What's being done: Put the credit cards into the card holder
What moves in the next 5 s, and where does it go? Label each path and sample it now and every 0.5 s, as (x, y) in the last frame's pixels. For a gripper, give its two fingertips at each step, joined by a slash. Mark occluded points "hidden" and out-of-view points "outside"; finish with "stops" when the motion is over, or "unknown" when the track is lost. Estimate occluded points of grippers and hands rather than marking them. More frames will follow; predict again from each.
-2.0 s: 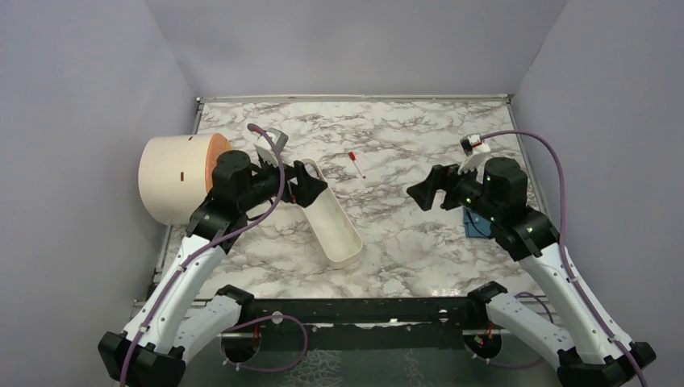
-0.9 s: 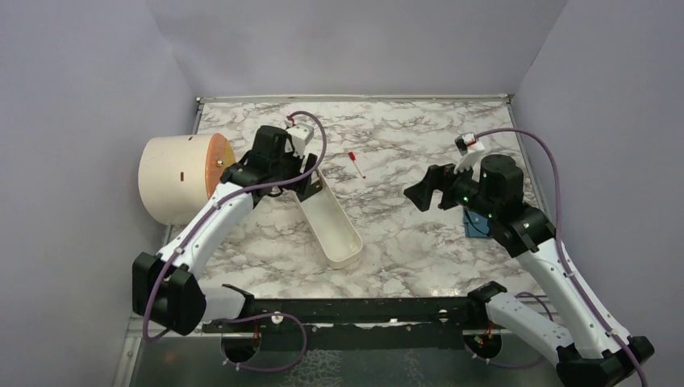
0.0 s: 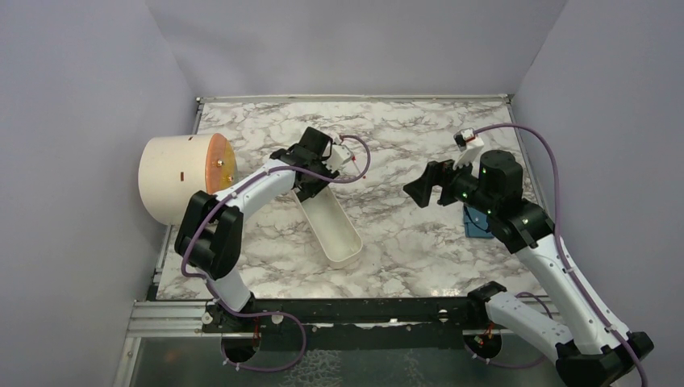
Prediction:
blue card holder: (478, 221) (478, 221) (478, 221) (478, 221) (478, 221) (474, 221) (448, 220) (420, 229) (418, 229) (412, 223) (407, 220)
robot's left gripper: (311, 182)/(317, 190) (304, 179)/(314, 192) (302, 177)/(311, 189) (307, 177)/(316, 191) (312, 164)/(329, 176) (336, 188)/(350, 192) (361, 199)/(371, 202) (377, 212)/(387, 215) (394, 222)/(401, 223) (396, 229)/(403, 230) (401, 221)/(411, 224)
robot's right gripper: (406, 186)/(432, 178) (409, 185)/(437, 177) (413, 185)/(442, 177) (416, 187)/(447, 184) (443, 198)/(473, 206) (461, 199)/(485, 214) (429, 199)/(447, 212) (417, 201)/(437, 207) (422, 220)/(434, 223) (419, 219)/(421, 219) (415, 212)/(417, 213)

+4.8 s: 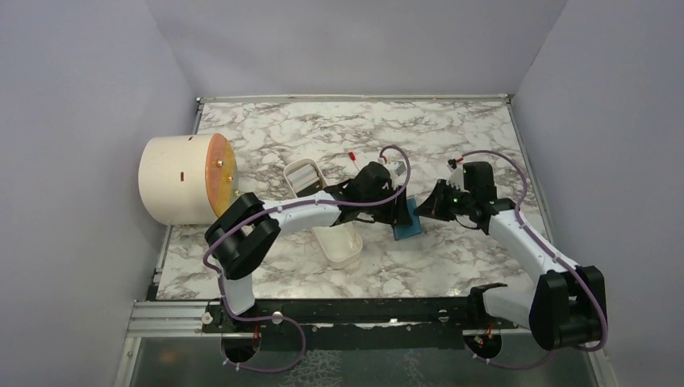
blue card holder: (406, 219) (408, 222) (409, 224) (409, 226) (409, 226) (409, 229) (410, 226) (410, 225) (411, 228) (414, 231) (415, 233)
robot's left gripper: (402, 220)/(412, 222) (398, 223)/(408, 226) (398, 224)/(408, 227) (401, 223)/(409, 226) (404, 222)/(406, 223) (394, 220)/(394, 220) (395, 220)/(402, 223) (401, 217)/(413, 223) (400, 221)/(400, 221) (405, 220)/(405, 220) (413, 213)/(413, 213)
robot's right gripper: (415, 211)/(417, 212) (415, 214)/(416, 214) (414, 218)/(415, 219) (414, 219)/(415, 220) (415, 220)/(416, 221) (420, 225)/(421, 225) (425, 220)/(426, 220) (419, 220)/(420, 221) (420, 222)/(421, 223) (418, 215)/(431, 220) (413, 216)/(428, 222)

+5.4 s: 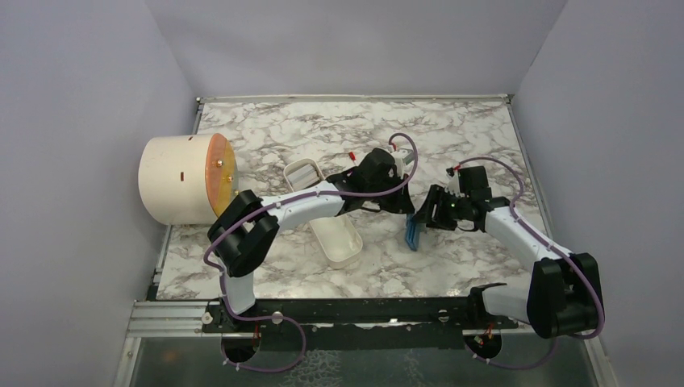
robot's left gripper: (414, 210)/(414, 210) (403, 205)/(403, 205) (391, 208)/(391, 208) (384, 213)/(384, 213) (382, 215)/(382, 215) (381, 216)/(381, 216) (380, 216)/(380, 216) (379, 215)/(382, 216) (389, 209)/(399, 213) (392, 218)/(403, 222) (398, 221)/(398, 221)
robot's right gripper: (414, 219)/(427, 224) (425, 219)/(431, 221) (426, 216)/(435, 220) (425, 216)/(431, 219) (416, 212)/(420, 213) (418, 212)/(422, 213) (429, 217)/(439, 221) (431, 221)/(442, 225) (433, 221)/(439, 223) (433, 220)/(438, 222) (433, 211)/(442, 214)

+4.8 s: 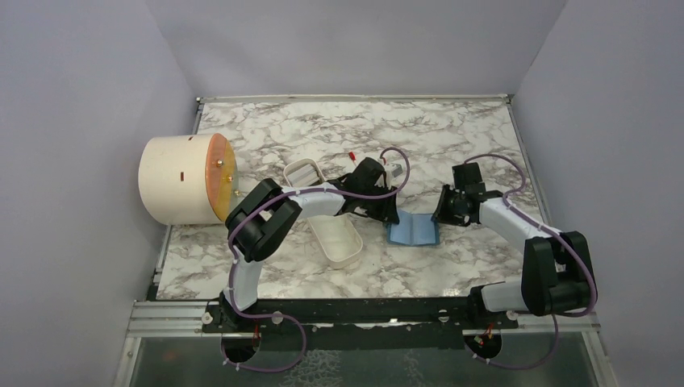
robot's left gripper: (396, 221)/(399, 222) (401, 219)/(401, 219) (403, 218)/(403, 218) (400, 219)/(401, 219) (389, 218)/(395, 219) (395, 218)/(395, 218) (381, 209)/(390, 209) (349, 168)/(359, 170) (311, 158)/(325, 164) (303, 163)/(315, 170) (305, 166)/(314, 176)
robot's right gripper: (433, 218)/(438, 220) (432, 195)/(444, 199) (415, 213)/(428, 216) (415, 219)/(430, 222) (412, 220)/(427, 223) (405, 219)/(420, 221) stops

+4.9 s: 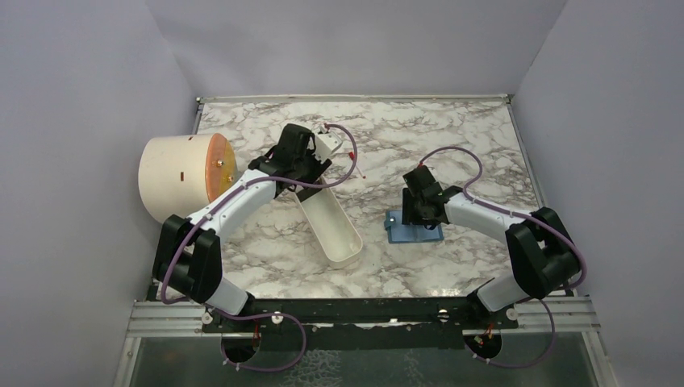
black credit card: (310, 190) (310, 190) (310, 190) (310, 190) (309, 188) (308, 187) (308, 186) (307, 186) (305, 184) (341, 176) (369, 205)
robot's left gripper: (305, 166)/(314, 175) (306, 170)/(316, 184) (303, 171)/(312, 186) (302, 171)/(312, 185) (303, 174)/(310, 184) (301, 173)/(307, 183) (302, 176)/(306, 181) (309, 181)/(309, 181) (311, 176)/(311, 176) (342, 165)/(342, 165) (368, 199)/(368, 199)
robot's right gripper: (406, 220)/(422, 221) (406, 220)/(422, 220) (405, 220)/(421, 221) (405, 221)/(421, 221) (405, 222)/(421, 222) (404, 222)/(420, 223) (404, 222)/(420, 223) (404, 222)/(420, 223) (401, 223)/(418, 223) (406, 209)/(422, 208) (425, 211)/(436, 212)

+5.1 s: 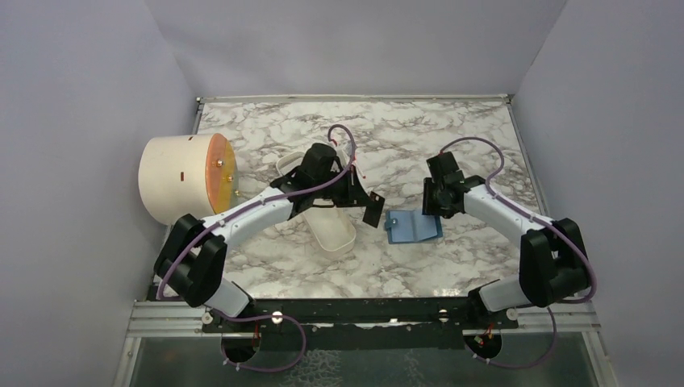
black credit card: (373, 210) (399, 223) (407, 227) (406, 230) (405, 231) (406, 231) (408, 229) (409, 232) (408, 232) (412, 232) (415, 232)
robot's left gripper: (373, 203)/(373, 203) (403, 219)/(403, 219) (408, 220)/(408, 220) (405, 226)/(405, 226) (405, 225)/(405, 225) (406, 225)/(406, 225) (408, 223)/(408, 223) (408, 226)/(410, 225) (405, 226)/(411, 226) (408, 229)/(408, 229) (412, 226)/(412, 226)
robot's right gripper: (425, 212)/(436, 213) (426, 227)/(434, 228) (428, 221)/(434, 222) (429, 225)/(434, 226) stops

